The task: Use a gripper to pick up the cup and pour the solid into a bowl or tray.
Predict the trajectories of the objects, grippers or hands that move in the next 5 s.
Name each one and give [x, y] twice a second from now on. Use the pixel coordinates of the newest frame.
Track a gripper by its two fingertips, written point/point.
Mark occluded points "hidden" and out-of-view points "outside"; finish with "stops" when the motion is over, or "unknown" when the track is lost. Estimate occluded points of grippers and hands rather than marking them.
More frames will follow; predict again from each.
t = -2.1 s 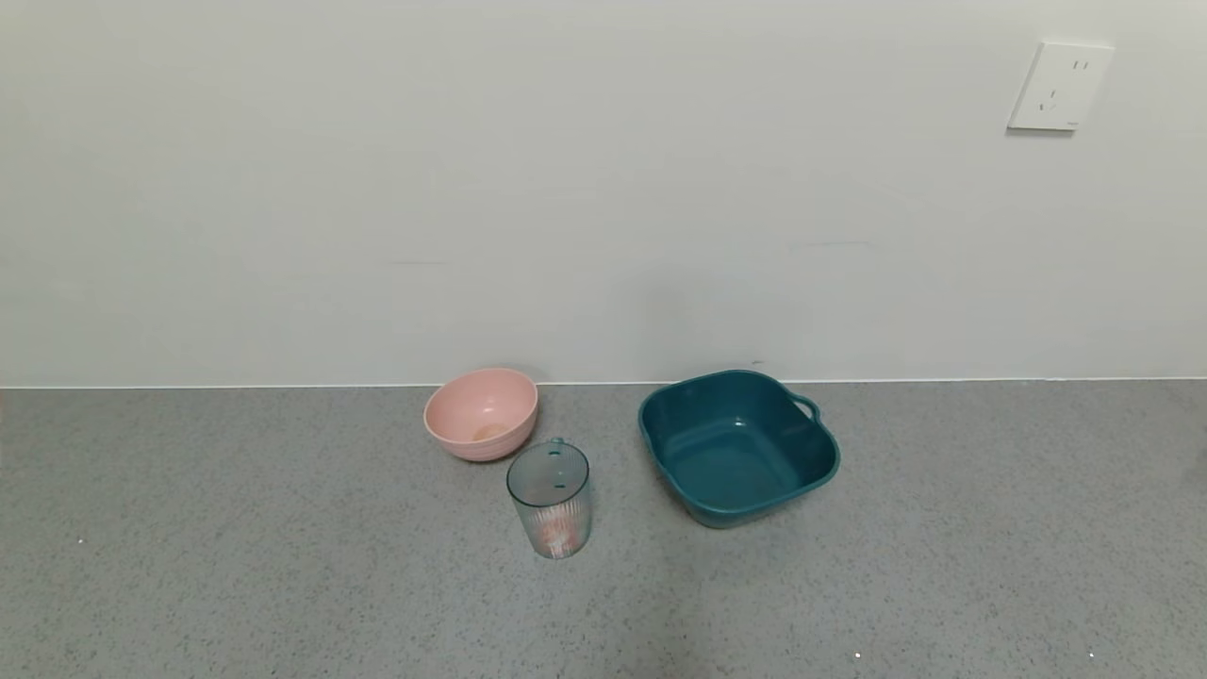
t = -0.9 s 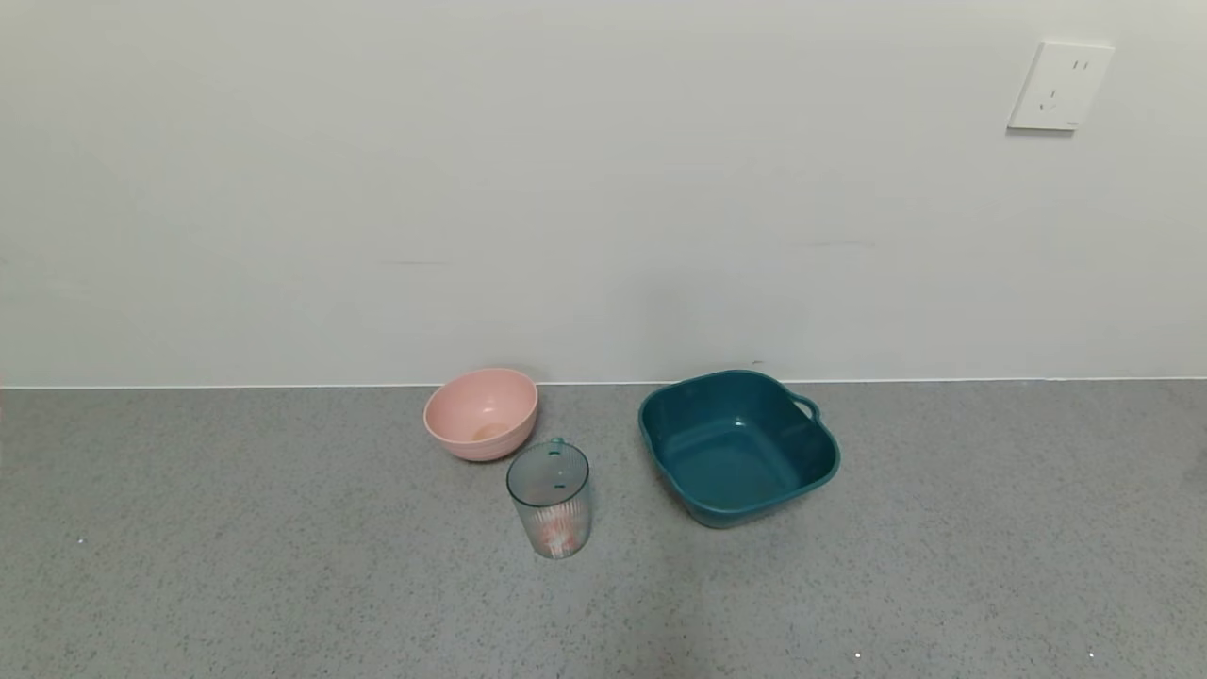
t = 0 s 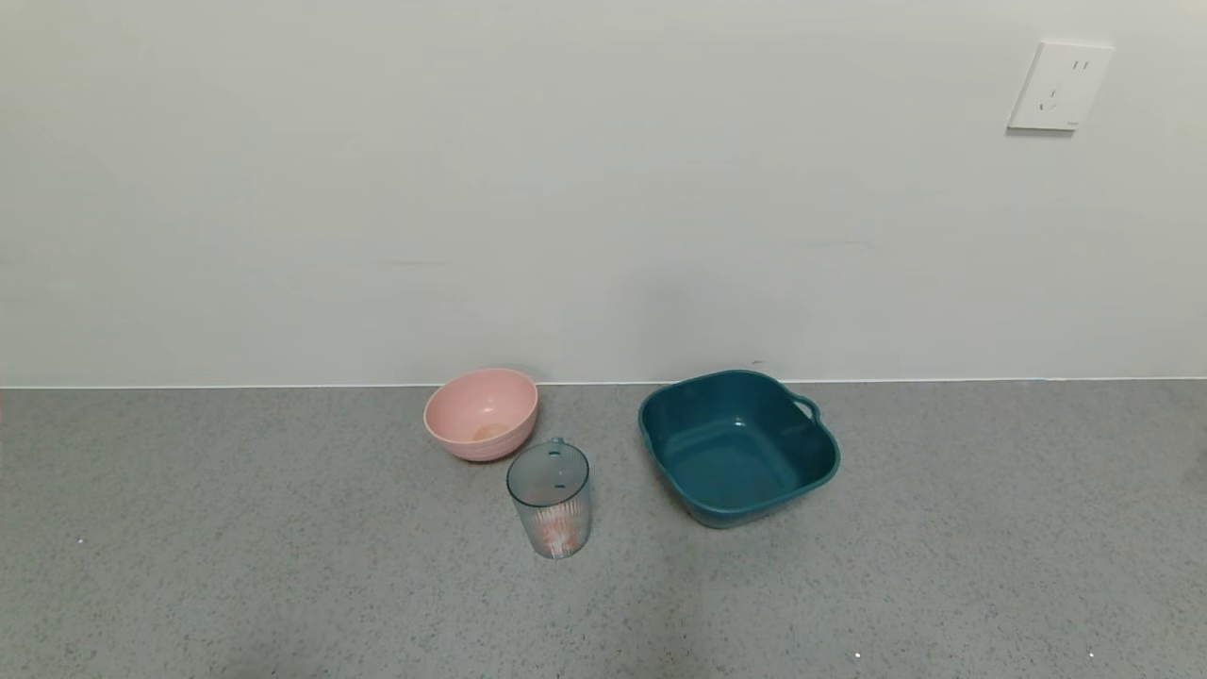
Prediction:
clear blue ribbed cup: [551, 498] [551, 498] [551, 498] [551, 498] [551, 498] [551, 497] [555, 494] [556, 489] [560, 483] [562, 480] [565, 461]
small orange and white pieces: [556, 530] [556, 530] [556, 530] [556, 530] [556, 530] [557, 529] [559, 523] [562, 517] [566, 512] [568, 508] [569, 490]
robot's left gripper: outside [142, 553]/[255, 624] [311, 529]/[399, 598] [411, 519]/[496, 579] [473, 506]/[557, 550] [506, 526]/[586, 567] [512, 508]/[590, 541] [518, 485]/[592, 512] [526, 473]/[599, 499] [534, 475]/[589, 495] [526, 463]/[580, 487]

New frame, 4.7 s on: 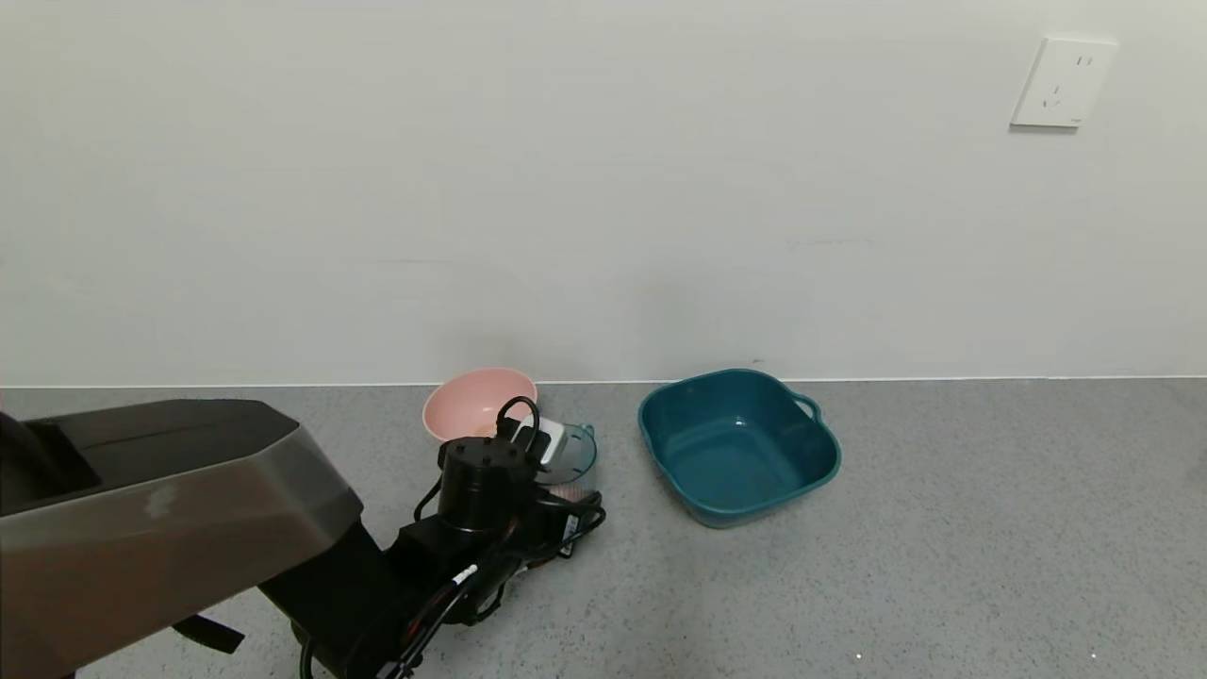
clear blue ribbed cup: [562, 479] [568, 446] [576, 409] [585, 373] [595, 343] [605, 325] [611, 319] [623, 323] [634, 326] [645, 325] [656, 323]
small orange and white pieces: [568, 507] [570, 476] [571, 456] hidden hidden hidden hidden hidden hidden hidden [717, 479]
robot's left gripper: [532, 473]/[588, 493] [528, 440]/[582, 469] [531, 392]/[580, 433] [546, 350]/[587, 399] [548, 311]/[573, 369] [577, 298]/[591, 362] [592, 279]/[593, 345] [618, 284]/[607, 342] [637, 293]/[613, 346] [652, 294]/[616, 340] [674, 299]/[628, 338]

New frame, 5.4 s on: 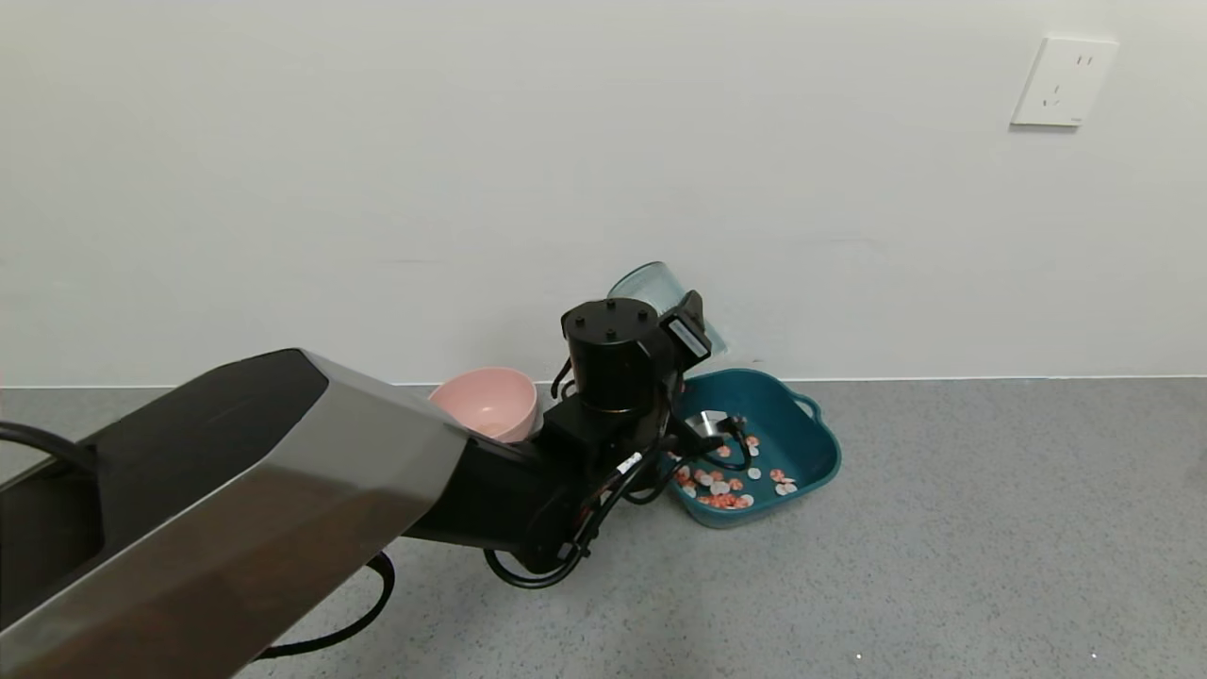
clear blue ribbed cup: [668, 319] [630, 319] [593, 319] [556, 319] [534, 330] [537, 364] [543, 409] [546, 445] [548, 471] [553, 498] [556, 512]
robot's left gripper: [682, 295]/[633, 332] [630, 266]/[611, 325] [576, 283]/[587, 344] [509, 295]/[545, 350] [473, 315]/[534, 356] [484, 351]/[556, 372] [493, 410]/[567, 423] [508, 454]/[578, 468] [506, 485]/[573, 502] [514, 498]/[579, 515] [518, 512]/[581, 529]

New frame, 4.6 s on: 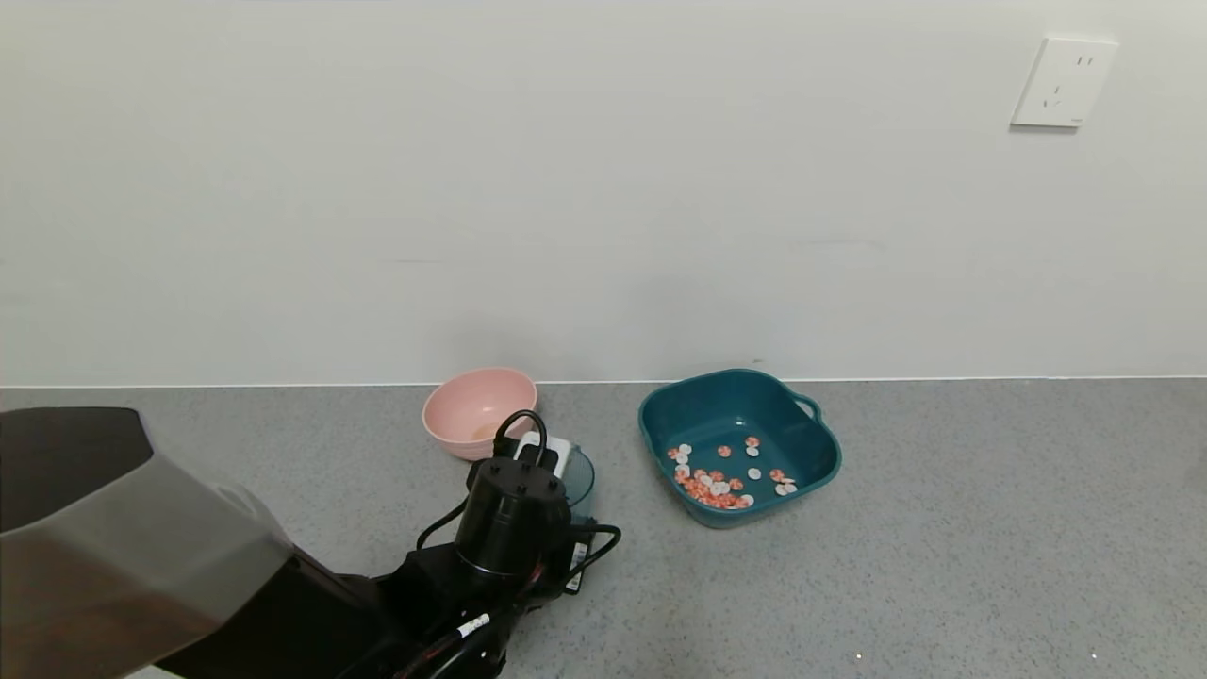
robot's left gripper: [516, 502]/[580, 518] [519, 512]/[581, 529] [515, 511]/[588, 531] [510, 512]/[590, 534] [498, 513]/[584, 538] [447, 514]/[545, 541] [358, 519]/[475, 543] [234, 546]/[378, 569] [86, 583]/[254, 591] outside/[157, 619] outside/[59, 660]

